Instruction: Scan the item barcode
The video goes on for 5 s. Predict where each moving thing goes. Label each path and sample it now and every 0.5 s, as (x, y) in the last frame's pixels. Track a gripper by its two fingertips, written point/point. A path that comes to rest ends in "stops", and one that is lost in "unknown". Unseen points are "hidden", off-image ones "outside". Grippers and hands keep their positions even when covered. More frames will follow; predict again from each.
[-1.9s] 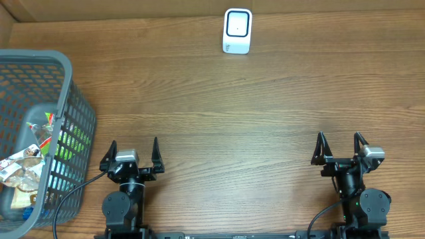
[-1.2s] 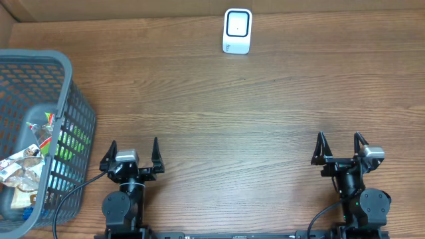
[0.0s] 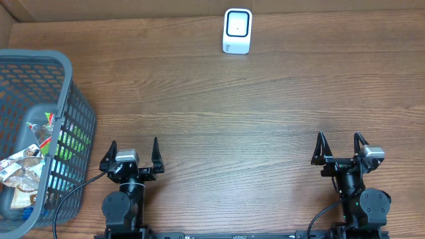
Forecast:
green snack bag: (58, 136) (58, 136) (58, 136) (58, 136) (58, 136) (58, 136) (58, 136) (58, 136) (56, 136) (10, 80) (109, 101)
robot's left gripper: (118, 142)/(154, 140) (128, 139)/(163, 141) (124, 116)/(163, 123) (119, 78)/(159, 81) (98, 58)/(143, 60) outside (5, 131)/(28, 104) (47, 140)/(68, 118) (60, 139)/(60, 138) outside (186, 65)/(187, 65)
robot's right gripper: (320, 133)/(354, 133) (321, 132)/(355, 132) (331, 130)/(370, 127) (330, 112)/(371, 109) (311, 91)/(345, 95) (305, 92)/(338, 95) (305, 91)/(337, 94) stops

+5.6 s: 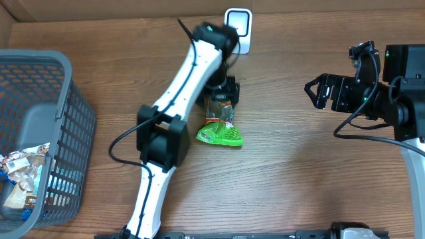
small teal packet: (48, 177) (48, 177) (48, 177) (50, 178) (48, 168) (111, 131) (187, 93) (189, 103) (192, 114) stops
robot's left gripper: (207, 107)/(232, 107) (57, 69)/(98, 45) (4, 184)/(18, 143) (55, 203)/(63, 171) (58, 182)/(58, 182) (47, 85)/(47, 85) (187, 100)/(188, 100) (188, 119)/(208, 117) (105, 61)/(129, 51) (5, 162)/(23, 133) (26, 199)/(40, 165)

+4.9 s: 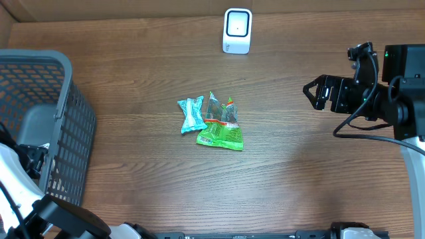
beige and brown snack pouch: (29, 176) (31, 175) (34, 171) (39, 163) (49, 145) (54, 134) (54, 134) (54, 134) (54, 135) (56, 137) (67, 120)
blue cookie packet: hidden hidden (19, 195) (20, 192) (24, 186) (27, 182) (27, 183) (27, 185) (27, 186) (29, 187) (32, 190)
robot's left gripper: (26, 196)/(38, 165) (2, 183)/(25, 151) (36, 181)/(47, 170) (37, 161)/(37, 161) (5, 101)/(5, 100) outside/(8, 71) (7, 126)/(36, 95) (19, 147)/(43, 118) (51, 148)/(74, 126) (70, 141)/(71, 140) (45, 122)/(47, 121)

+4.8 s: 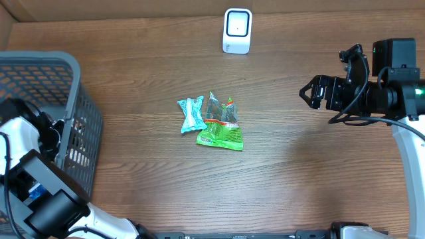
beige and brown snack pouch: (58, 138) (81, 93) (109, 57) (178, 85) (248, 113) (266, 118) (272, 118) stops
robot's left gripper: (73, 146)/(74, 145) outside (125, 60)/(127, 60) (218, 113)/(220, 113) (251, 116)/(257, 116) (221, 85)/(251, 81) (46, 90)/(80, 64) outside/(5, 138) (8, 189)/(31, 159) (16, 191)/(43, 168) (44, 189)/(45, 187)

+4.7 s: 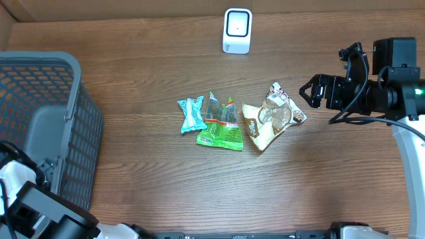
beige and brown snack pouch: (272, 118) (272, 118) (272, 118) (272, 118) (272, 118) (272, 118) (272, 118) (277, 124) (281, 128) (280, 127) (279, 122)
blue cookie packet: hidden hidden (42, 123) (107, 75) (159, 124) (176, 147) stops
robot's left gripper: (33, 195)/(54, 177) (45, 184)/(45, 184) (41, 117)/(41, 117) (109, 63)/(109, 63) (182, 123)/(184, 123) (177, 118)/(190, 115) (149, 42)/(188, 41) stops
robot's right gripper: (300, 92)/(331, 96) (300, 91)/(331, 95) (300, 90)/(331, 94) (300, 90)/(331, 94) (300, 88)/(331, 94) (297, 85)/(326, 90) (286, 92)/(310, 109) (266, 113)/(266, 113) (267, 126)/(268, 126) (283, 91)/(304, 102) (281, 132)/(303, 145)

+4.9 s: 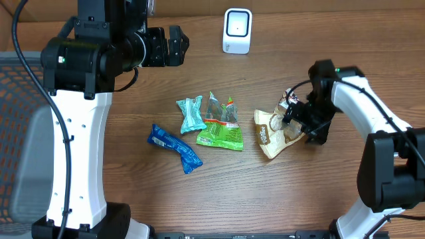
beige and brown snack pouch: (280, 126) (274, 104) (276, 93) (275, 93) (274, 93) (291, 94) (279, 88) (279, 88) (279, 88) (276, 85) (273, 86)
robot's right gripper: (282, 130)/(304, 143) (280, 117)/(302, 125) (292, 96)/(313, 110) (268, 92)/(281, 113) (271, 102)/(283, 118) (296, 97)/(317, 107) (296, 97)/(323, 102) (302, 63)/(330, 58) (281, 88)/(302, 83) (275, 86)/(291, 84) (275, 94)/(275, 94)

